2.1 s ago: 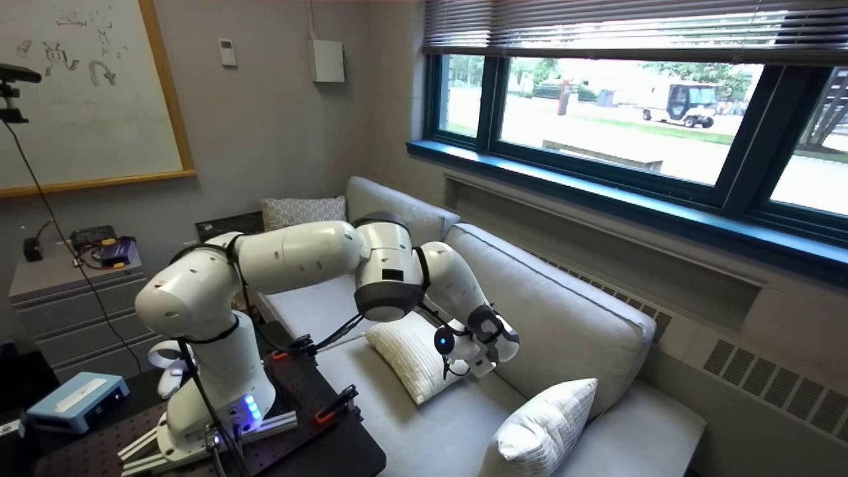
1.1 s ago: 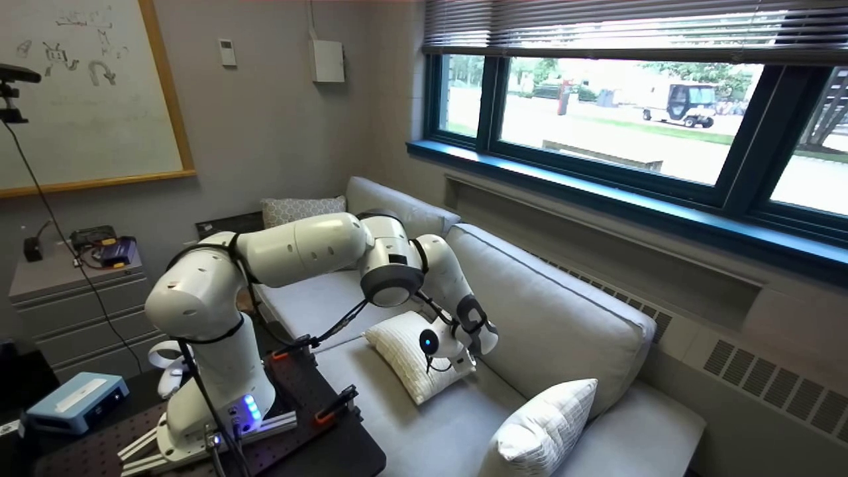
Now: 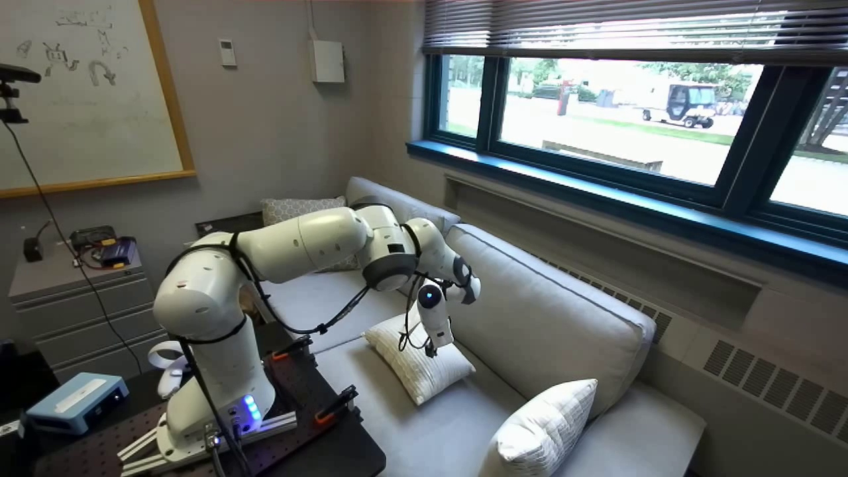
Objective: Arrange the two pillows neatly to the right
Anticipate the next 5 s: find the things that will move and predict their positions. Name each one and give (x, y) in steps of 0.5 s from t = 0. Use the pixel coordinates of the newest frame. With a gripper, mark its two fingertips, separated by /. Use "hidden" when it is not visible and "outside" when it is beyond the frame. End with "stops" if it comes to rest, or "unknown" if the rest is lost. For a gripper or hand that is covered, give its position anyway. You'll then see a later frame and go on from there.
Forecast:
gripper: (435, 353)/(445, 332) (432, 347)/(441, 326) (422, 347)/(430, 326) (408, 363)/(416, 343) (406, 367)/(413, 351) (420, 355)/(422, 350) (443, 352)/(444, 351) (452, 352)/(456, 344) (451, 353)/(456, 343) (442, 363)/(451, 343) (429, 375)/(439, 355)

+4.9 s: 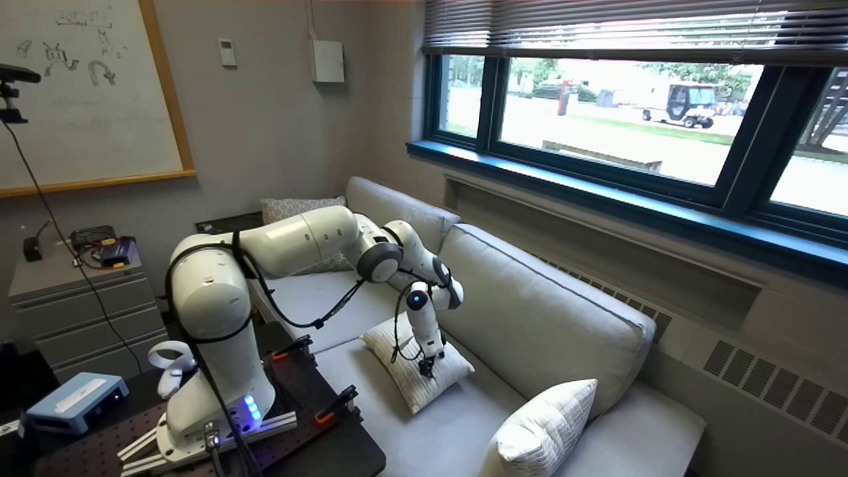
white ribbed pillow: (417, 360) (414, 355) (411, 349) (413, 348) (415, 346) (417, 345) (440, 343) (456, 368) (458, 375) stops
gripper: (432, 374)/(442, 355) (419, 368)/(428, 349) (416, 358)/(424, 338) (419, 357)/(427, 343) (425, 346)/(427, 342) (428, 342)/(429, 341) (463, 334)/(464, 332) (513, 336)/(513, 334) (557, 355)/(558, 352) (486, 343)/(491, 326) (448, 346)/(453, 323)

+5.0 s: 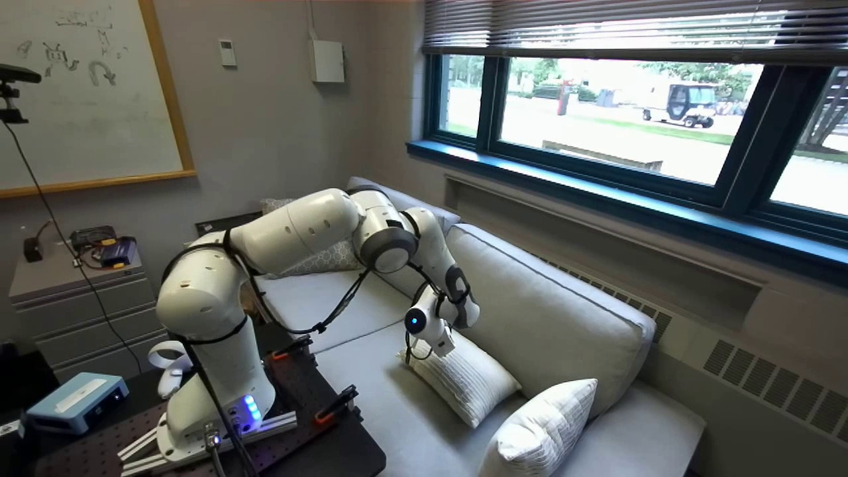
white ribbed pillow: (458, 375) (458, 375) (453, 375) (455, 373) (457, 371) (461, 368) (468, 366) (487, 358) (501, 347) (506, 334) (483, 327)
gripper: (448, 346)/(453, 323) (433, 349)/(436, 328) (407, 377)/(413, 357) (412, 370)/(419, 350) (421, 358)/(425, 347) (425, 353)/(426, 351) (439, 344)/(439, 343) (478, 323)/(478, 321) (513, 312)/(513, 311) (512, 294)/(512, 292) (481, 281)/(481, 279)

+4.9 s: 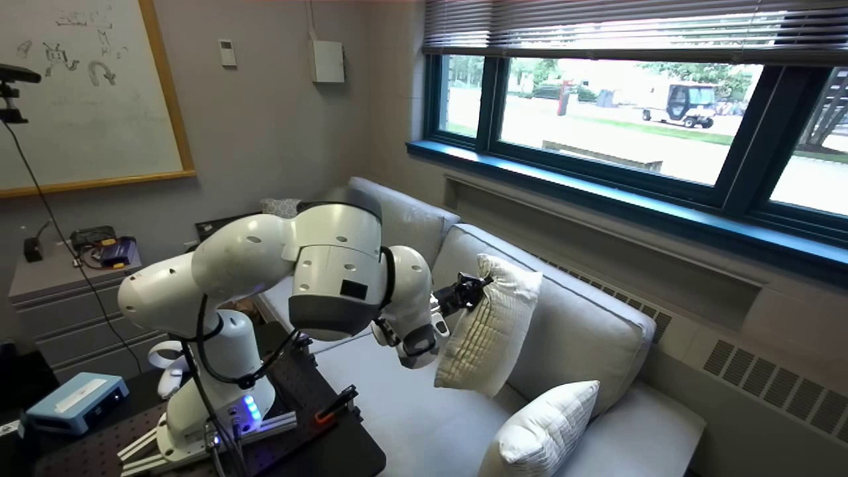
white ribbed pillow: (488, 326) (469, 331) (465, 375) (476, 403) (487, 407) (485, 383) (482, 367) (485, 372) (489, 387) (492, 405) (494, 413)
gripper: (490, 281)/(490, 280) (467, 280)/(466, 278) (469, 339)/(469, 337) (497, 409)/(498, 407) (518, 409)/(518, 407) (513, 359)/(514, 358) (491, 326)/(492, 325) (502, 337)/(502, 335) (538, 375)/(539, 374) (545, 405)/(547, 400) (542, 410)/(551, 391)

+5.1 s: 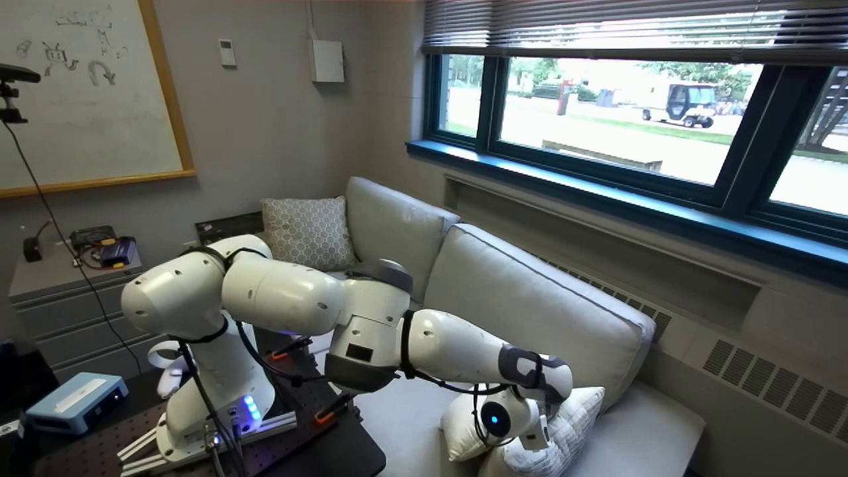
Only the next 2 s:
gripper: (546, 414)/(557, 391) (581, 425)/(591, 394) (587, 403)/(593, 372) (564, 364)/(565, 335) (533, 335)/(529, 308)

